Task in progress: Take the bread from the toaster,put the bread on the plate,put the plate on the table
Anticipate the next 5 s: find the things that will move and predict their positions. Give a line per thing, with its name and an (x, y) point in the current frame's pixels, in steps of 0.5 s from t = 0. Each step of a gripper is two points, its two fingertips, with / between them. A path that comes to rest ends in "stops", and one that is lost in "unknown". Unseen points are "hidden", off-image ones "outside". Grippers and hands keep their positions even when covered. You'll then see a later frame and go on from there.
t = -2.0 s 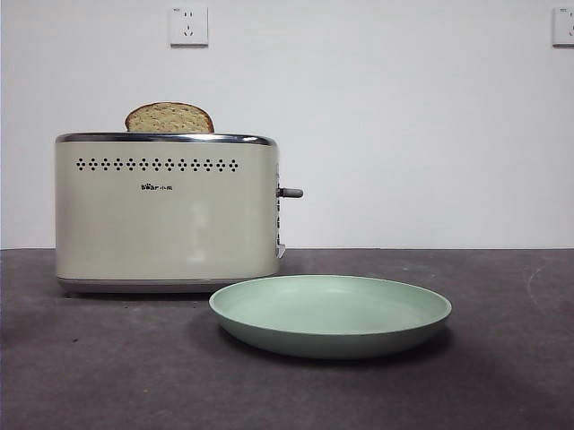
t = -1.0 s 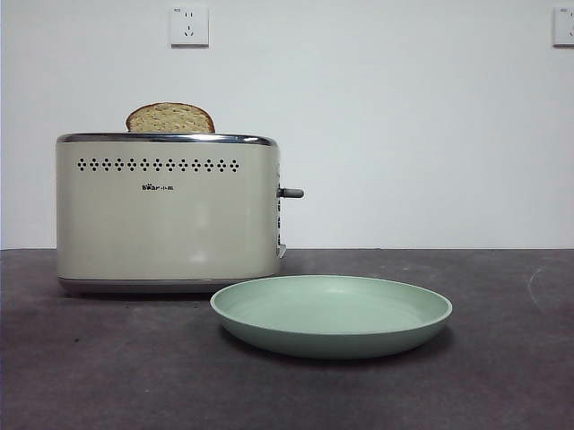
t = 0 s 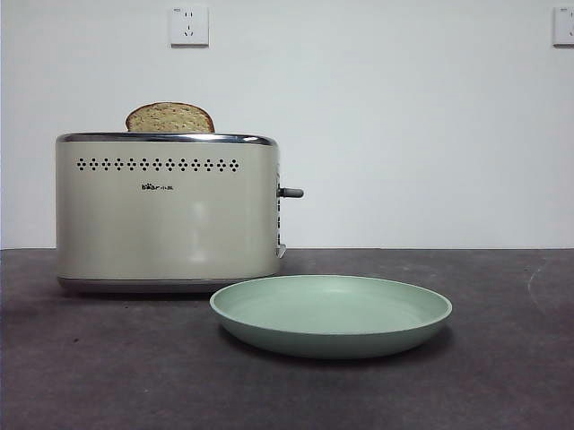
slice of bread: (170, 158) (170, 158) (170, 158) (170, 157) (170, 154) (176, 97) (163, 11) hidden hidden hidden hidden
left gripper: outside (96, 1)/(65, 17) (160, 73)/(123, 84) (180, 122)/(156, 121) (172, 126)/(165, 124) (174, 64)/(170, 63) outside outside outside outside outside
right gripper: outside outside outside outside outside outside outside (495, 62)/(561, 109) (427, 186)/(502, 238) (405, 272)/(475, 309) (415, 309)/(443, 316)

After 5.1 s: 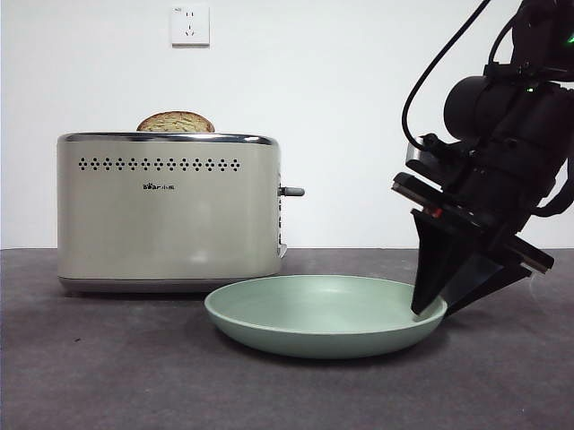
slice of bread: hidden hidden hidden (244, 18) (282, 85) (299, 108) (361, 125) (394, 220) (393, 267) (392, 279) (388, 282)
light green plate: (326, 316) (318, 297) (309, 170) (286, 94) (291, 112) (304, 118) (375, 135) (407, 227) (403, 271) (403, 286) (400, 290)
left gripper: outside outside outside outside (299, 58)/(289, 73) (323, 8)/(271, 84) outside outside outside outside outside
right gripper: (416, 313)/(439, 316) (409, 290)/(420, 292) (407, 172)/(417, 175) (397, 107)/(407, 111) (401, 114)/(411, 117) (422, 111)/(432, 117) (470, 133)/(479, 136) (488, 224)/(496, 226) (480, 269)/(488, 271) (475, 284)/(492, 290) (461, 260)/(504, 281)

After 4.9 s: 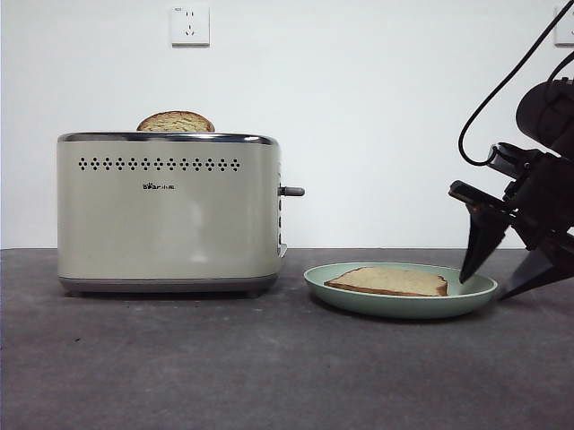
right gripper: (461, 282)/(498, 299) (465, 103)/(548, 154) outside outside outside outside outside outside outside outside outside

